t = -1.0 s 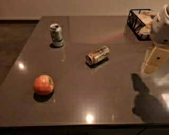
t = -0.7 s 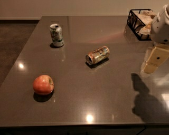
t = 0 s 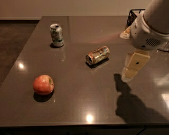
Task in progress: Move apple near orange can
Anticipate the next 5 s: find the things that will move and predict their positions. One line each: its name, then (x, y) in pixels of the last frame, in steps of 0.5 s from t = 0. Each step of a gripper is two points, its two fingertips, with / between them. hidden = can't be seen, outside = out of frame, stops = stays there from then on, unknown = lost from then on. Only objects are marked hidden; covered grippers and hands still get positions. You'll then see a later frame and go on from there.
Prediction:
red apple: (43, 85) (43, 85) (43, 85) (43, 85) (43, 85) (43, 85) (44, 85) (54, 80) (79, 68) (94, 63) (100, 62)
robot gripper: (125, 80)/(121, 36) (105, 86)/(100, 42) (84, 91)/(78, 49) (65, 96)/(59, 54) (53, 100)/(49, 60) (46, 102)/(44, 67) (44, 96)/(43, 77) (54, 90)/(53, 70) (77, 78)/(78, 59) (92, 72)/(93, 55) (98, 70)/(99, 55)

